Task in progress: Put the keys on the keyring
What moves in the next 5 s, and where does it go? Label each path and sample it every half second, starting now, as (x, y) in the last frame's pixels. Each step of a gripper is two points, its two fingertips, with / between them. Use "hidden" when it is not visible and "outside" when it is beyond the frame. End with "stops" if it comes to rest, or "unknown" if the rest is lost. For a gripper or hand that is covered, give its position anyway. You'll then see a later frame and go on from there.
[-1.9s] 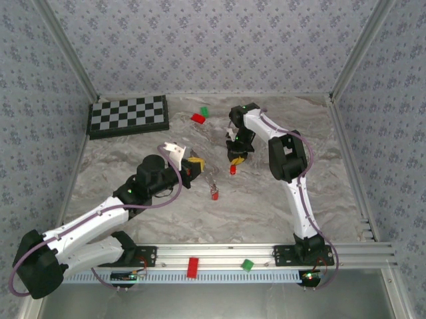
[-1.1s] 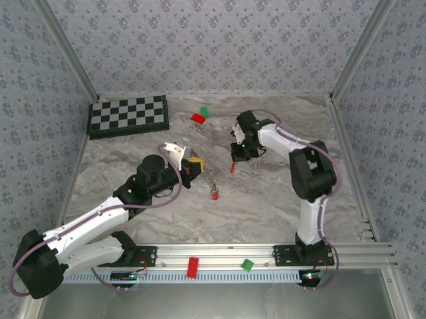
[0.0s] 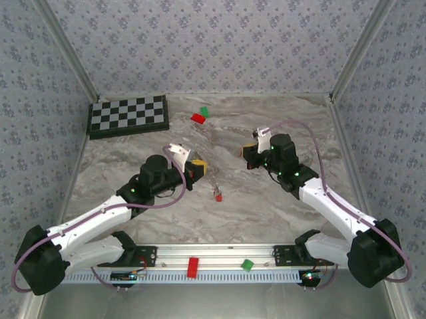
key with red tag: hidden hidden hidden (251, 171) (247, 172) (242, 178) (244, 179) (249, 177) (250, 174) hidden hidden
robot's right gripper: (244, 148)/(244, 148) (254, 174)/(254, 174) (253, 182)/(253, 182) (248, 171)/(248, 171) (248, 168)/(248, 168) (247, 175)/(247, 175) (247, 180)/(247, 180) (248, 173)/(248, 173) (247, 168)/(247, 168) (244, 165)/(244, 165) (243, 163)/(243, 163)

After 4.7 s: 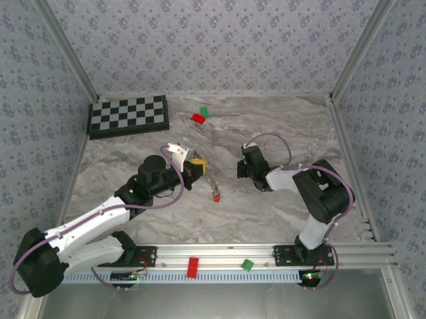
key with red tag: hidden hidden (249, 172) (248, 171) (248, 171) (248, 171) (248, 170) (246, 166) (243, 162) (232, 166) (234, 168)
metal keyring with red tags: (207, 172) (207, 172) (207, 172) (207, 172) (207, 172) (207, 172) (207, 172) (208, 173) (208, 174) (212, 178) (216, 176)
robot's left gripper: (205, 163)/(205, 163) (205, 163)/(205, 163) (205, 163)/(205, 163) (205, 163)/(205, 163) (205, 163)/(205, 163) (205, 163)/(205, 163) (205, 163)/(205, 163) (205, 163)/(205, 163) (206, 165)/(206, 165) (211, 168)/(211, 168) (217, 167)/(217, 167)
robot's right gripper: (243, 164)/(243, 164) (243, 164)/(243, 164) (243, 155)/(251, 155) (244, 156)/(250, 155) (245, 163)/(250, 163) (245, 164)/(248, 164) (246, 166)/(246, 166) (247, 165)/(247, 165) (245, 157)/(245, 157) (234, 159)/(234, 159) (235, 161)/(235, 161)

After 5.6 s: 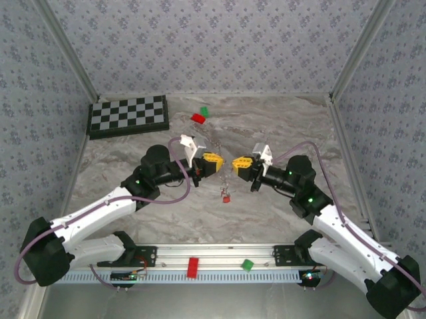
key with red tag: (232, 168) (229, 170) (227, 171) (226, 171) (226, 171) (226, 171) (227, 172) (227, 172) (224, 174) (224, 172) (226, 168)
robot's right gripper: (233, 163)/(233, 163) (231, 164)/(231, 164) (228, 165)/(228, 165) (227, 165)/(227, 165) (227, 166)/(227, 166) (227, 166)/(227, 166) (227, 166)/(227, 166) (228, 167)/(228, 167) (225, 172)/(227, 168) (231, 178)/(235, 170) (229, 173)/(233, 166)

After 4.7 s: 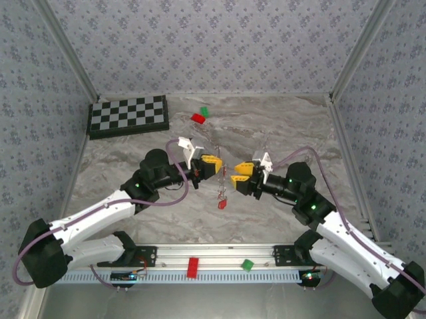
key with red tag: (224, 170) (225, 168) (225, 168) (225, 167) (225, 167) (225, 167) (225, 168) (228, 168) (233, 169) (232, 171) (231, 173)
metal keyring with red tags: (221, 173) (222, 172) (222, 171) (222, 170) (222, 170) (222, 170) (222, 170) (224, 170) (229, 170) (228, 172) (227, 174)
robot's right gripper: (231, 177)/(235, 169) (229, 171)/(233, 164) (228, 171)/(230, 165) (229, 171)/(233, 162) (225, 160)/(228, 155) (225, 160)/(226, 157) (224, 160)/(225, 159) (228, 158)/(228, 158) (232, 159)/(232, 159) (230, 166)/(230, 166) (228, 166)/(228, 166)

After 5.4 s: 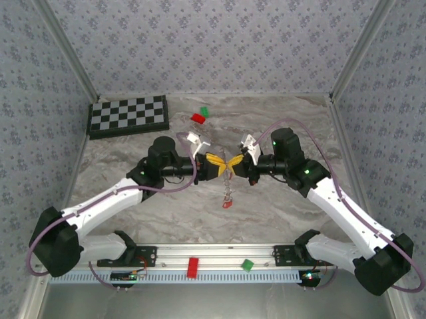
robot's right gripper: (228, 165)/(228, 165) (228, 167)/(228, 167) (228, 168)/(229, 167) (234, 168)/(238, 162) (229, 167)/(233, 159) (229, 165)/(229, 165) (230, 166)/(230, 166) (229, 169)/(231, 165) (232, 167)/(235, 161) (233, 166)/(233, 166) (227, 172)/(227, 172)

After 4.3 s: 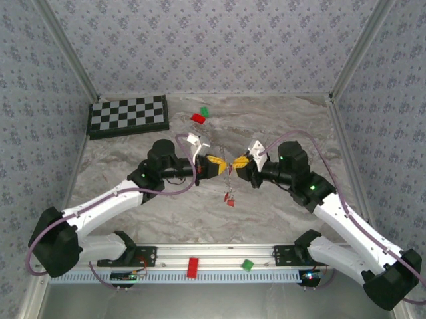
robot's left gripper: (226, 164)/(226, 164) (225, 160)/(225, 160) (226, 159)/(226, 159) (226, 158)/(226, 158) (226, 158)/(226, 158) (226, 157)/(226, 157) (226, 157)/(226, 157) (222, 157)/(224, 159) (217, 158)/(219, 162) (218, 160)/(220, 164) (218, 161)/(220, 165)
robot's right gripper: (233, 166)/(234, 164) (229, 170)/(229, 170) (229, 178)/(232, 172) (235, 158)/(239, 152) (229, 155)/(231, 152) (229, 159)/(230, 157) (228, 158)/(228, 158) (231, 160)/(231, 160) (228, 161)/(228, 161) (225, 162)/(225, 162) (224, 166)/(224, 166)

